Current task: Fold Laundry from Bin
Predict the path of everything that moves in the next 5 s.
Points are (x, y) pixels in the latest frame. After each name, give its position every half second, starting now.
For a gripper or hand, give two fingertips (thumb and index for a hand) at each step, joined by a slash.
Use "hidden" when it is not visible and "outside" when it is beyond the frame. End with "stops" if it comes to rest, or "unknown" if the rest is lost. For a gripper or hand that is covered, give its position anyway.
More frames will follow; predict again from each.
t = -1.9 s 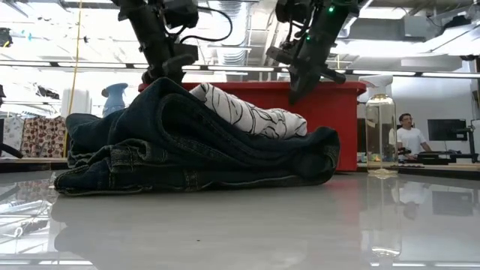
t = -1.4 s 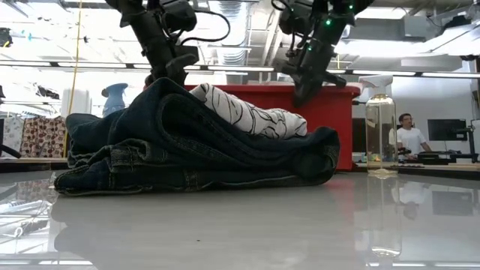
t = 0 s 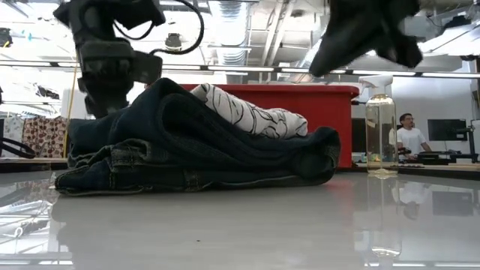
folded blue jeans: (193, 149) (240, 147) (240, 147) (240, 147) (240, 147) (240, 147) (240, 147) (240, 147) (230, 148) (217, 150) (212, 151)
white garment with black pattern: (242, 115) (281, 113) (281, 113) (281, 113) (281, 113) (281, 113) (281, 113) (281, 113) (265, 119) (245, 126) (238, 127)
robot's left gripper: (122, 140)/(123, 134) (156, 138)/(161, 126) (156, 139)/(160, 127) (156, 139)/(160, 127) (156, 139)/(160, 127) (159, 139)/(164, 128) (163, 138)/(171, 129) (97, 132)/(94, 113) (120, 68)/(119, 60) (147, 56)/(147, 56) (176, 48)/(176, 43)
robot's right gripper: (309, 68)/(310, 70) (203, 41)/(204, 43) (202, 67)/(204, 70) (205, 81)/(207, 83) (207, 85)/(208, 87) (205, 82)/(207, 85) (197, 32)/(197, 37) outside (298, 63)/(298, 63) (311, 168)/(311, 168) (298, 110)/(300, 112)

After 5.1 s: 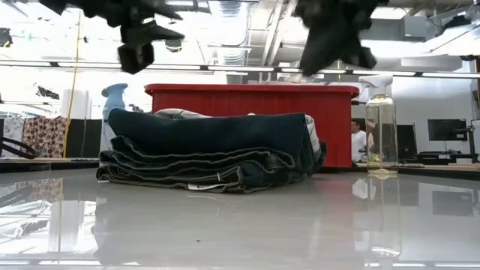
folded blue jeans: (211, 151) (211, 151) (208, 151) (205, 151) (202, 150) (203, 148) (205, 145) (220, 116) (239, 80) (259, 43) (243, 64)
white garment with black pattern: (237, 127) (237, 127) (233, 127) (230, 127) (226, 126) (225, 121) (224, 115) (232, 83) (242, 45) (253, 7) (239, 36)
robot's left gripper: (183, 36)/(183, 24) (177, 88)/(183, 63) (152, 123)/(162, 103) (158, 138)/(168, 119) (162, 170)/(173, 152) (171, 181)/(183, 161) (188, 158)/(191, 154) (209, 118)/(211, 113) (235, 70)/(237, 65) (247, 35)/(248, 31) (230, 43)/(231, 39)
robot's right gripper: (300, 83)/(304, 88) (333, 58)/(350, 72) (305, 97)/(334, 120) (303, 129)/(328, 152) (269, 161)/(292, 188) (256, 180)/(274, 200) (250, 164)/(261, 175) (260, 117)/(270, 129) (266, 82)/(275, 93) (271, 40)/(279, 49) (255, 37)/(258, 45)

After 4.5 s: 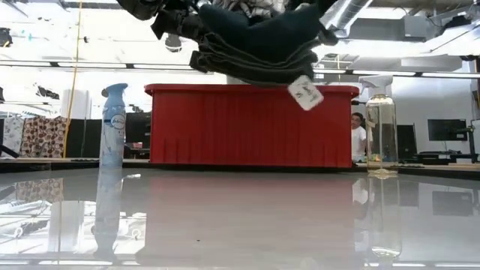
folded blue jeans: (259, 43) (243, 64) (227, 85) hidden hidden hidden hidden hidden hidden hidden hidden
white garment with black pattern: (253, 7) (239, 36) (225, 65) hidden hidden hidden hidden hidden hidden hidden hidden
hand on the left: outside outside outside outside (92, 64)/(73, 81) (96, 70)/(69, 84) (100, 76)/(64, 86) outside outside outside outside
hand on the right: outside outside outside outside (449, 54)/(459, 66) (454, 40)/(462, 52) (458, 26)/(465, 38) outside outside outside outside
robot's left gripper: (247, 35)/(248, 31) (230, 43)/(231, 39) (229, 77)/(229, 74) (239, 131)/(240, 128) (234, 136)/(238, 128) (223, 142)/(230, 132) (219, 136)/(225, 126) (222, 113)/(227, 103) (237, 46)/(237, 34) outside outside
robot's right gripper: (271, 40)/(279, 49) (255, 37)/(258, 45) (236, 66)/(239, 73) (249, 121)/(254, 126) (257, 131)/(271, 142) (261, 123)/(275, 134) (269, 124)/(284, 133) (271, 103)/(285, 112) (278, 28)/(285, 42) outside outside

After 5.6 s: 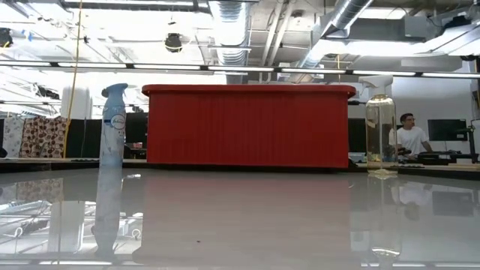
robot's left gripper: outside outside (111, 0)/outside (127, 44)/(123, 26) (132, 66)/(126, 49) (131, 86)/(126, 72) (130, 80)/(122, 63) (127, 78)/(118, 59) stops
robot's right gripper: outside outside outside outside/(386, 7) (386, 16)/(369, 46) (374, 42)/(363, 68) (375, 51)/(363, 77) (373, 65)/(364, 91) stops

